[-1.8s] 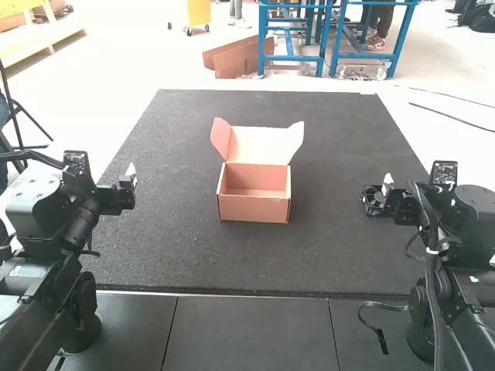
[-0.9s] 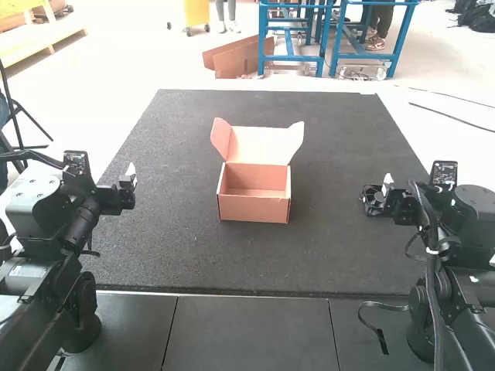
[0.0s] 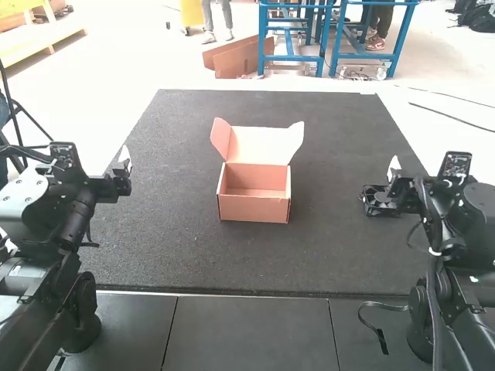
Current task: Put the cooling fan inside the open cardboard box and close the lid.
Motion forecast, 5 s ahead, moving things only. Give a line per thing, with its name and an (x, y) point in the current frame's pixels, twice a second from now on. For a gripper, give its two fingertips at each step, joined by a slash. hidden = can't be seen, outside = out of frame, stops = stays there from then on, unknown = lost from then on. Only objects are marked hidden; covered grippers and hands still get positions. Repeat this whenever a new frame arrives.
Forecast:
black cooling fan: (383, 200) (383, 200) (383, 200) (383, 200) (383, 200) (383, 200) (383, 200) (383, 200) (383, 200) (384, 199) (391, 160)
robot's left gripper: (80, 153)/(126, 153) (69, 124)/(118, 124) (80, 90)/(127, 91) (91, 111)/(135, 113) (90, 109)/(134, 111) (95, 114)/(138, 117) stops
robot's right gripper: (396, 163)/(441, 164) (407, 133)/(455, 135) (411, 91)/(458, 97) (398, 109)/(439, 112) (409, 158)/(449, 161) (408, 184)/(445, 187) (400, 195)/(434, 198) (398, 191)/(431, 194) (397, 198)/(430, 202) (402, 203)/(403, 204) (411, 162)/(411, 162)

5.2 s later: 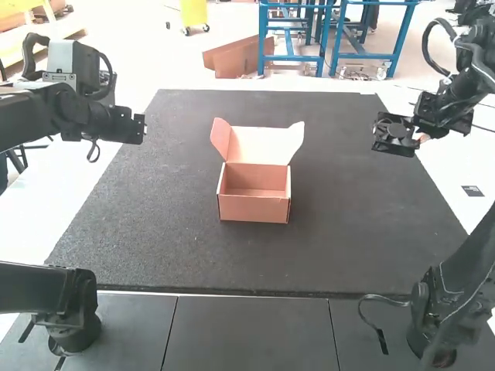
black cooling fan: (395, 134) (341, 140) (288, 146) (266, 159) (256, 173) (254, 181) (252, 189) (251, 195) stops
robot's left gripper: (100, 127)/(142, 130) (101, 131)/(143, 134) (100, 135)/(142, 139) (99, 133)/(141, 137) (99, 133)/(141, 136) (97, 127)/(140, 130) (97, 126)/(140, 129) (98, 122)/(141, 125) (109, 128)/(149, 132) (140, 125)/(176, 129) (151, 125)/(185, 129)
robot's right gripper: (416, 140)/(416, 140) (350, 137)/(350, 137) (303, 147)/(303, 147) (279, 159)/(279, 159) (273, 177)/(273, 177) (272, 185)/(272, 185) (247, 151)/(276, 159) (268, 117)/(299, 123) (293, 123)/(325, 125) (310, 109)/(342, 114) (302, 111)/(332, 115)

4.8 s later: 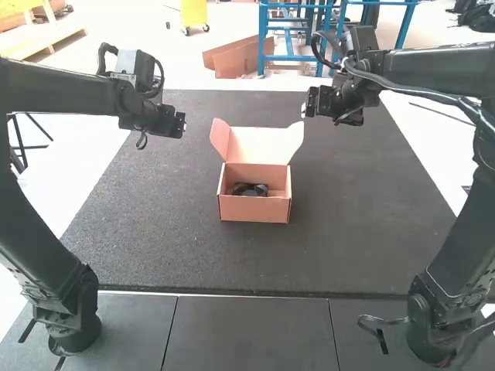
robot's left gripper: (146, 124)/(181, 128) (160, 123)/(193, 126) (181, 126)/(213, 129) (184, 125)/(215, 128) (186, 124)/(218, 127) (191, 126)/(222, 128) (191, 127)/(222, 129) (191, 128)/(222, 130) (190, 130)/(222, 132) (190, 123)/(222, 125) (192, 134)/(224, 137)
robot's right gripper: (305, 114)/(336, 118) (300, 112)/(330, 116) (296, 115)/(325, 120) (295, 121)/(323, 126) (294, 123)/(320, 128) (295, 123)/(318, 128) (300, 125)/(310, 127) (301, 130)/(305, 131) (301, 129)/(302, 129) (292, 128)/(292, 128) (293, 133)/(293, 133)

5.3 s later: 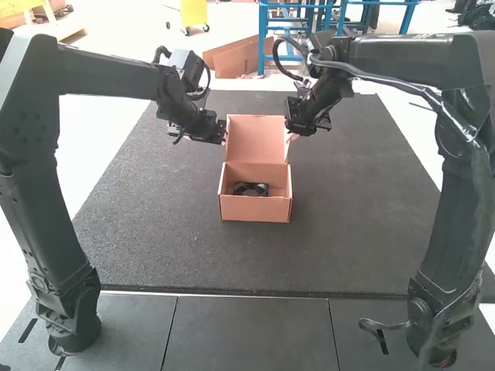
cardboard box with hinged lid: (256, 169) (256, 170) (255, 170) (255, 171) (255, 174) (255, 176) (256, 176) (256, 177) (256, 180) (255, 184) (255, 187)
robot's left gripper: (192, 138)/(224, 140) (187, 134)/(220, 136) (186, 139)/(219, 142) (193, 145)/(226, 147) (191, 152)/(224, 155) (185, 152)/(219, 156) (181, 138)/(215, 140) (169, 102)/(207, 103) (203, 105)/(238, 109) (221, 123)/(255, 129) (224, 144)/(258, 151)
robot's right gripper: (286, 138)/(286, 138) (288, 148)/(288, 148) (287, 153)/(287, 153) (287, 160)/(287, 160) (287, 172)/(287, 172) (293, 181)/(293, 181) (280, 183)/(306, 181) (280, 141)/(312, 140) (341, 94)/(379, 96) (356, 110)/(394, 115) (355, 112)/(393, 117)

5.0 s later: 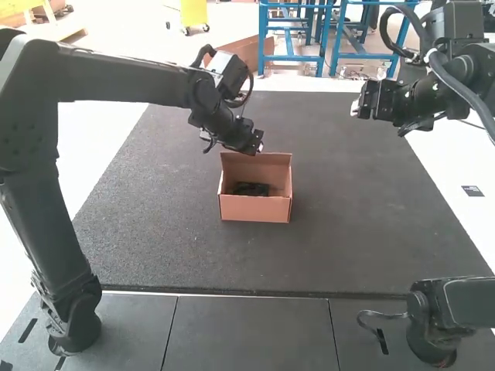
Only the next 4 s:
robot's left gripper: (224, 144)/(258, 151) (224, 168)/(256, 179) (224, 174)/(255, 188) (224, 177)/(254, 192) (216, 133)/(250, 144) (163, 58)/(203, 59) (131, 115)/(171, 119) (116, 140)/(158, 148) (122, 155)/(162, 164)
robot's right gripper: (355, 112)/(393, 117) (354, 114)/(392, 119) (351, 120)/(389, 125) (352, 121)/(389, 126) (351, 117)/(388, 122) (373, 68)/(414, 72) (389, 98)/(432, 101) (383, 136)/(425, 136) (384, 156)/(429, 153)

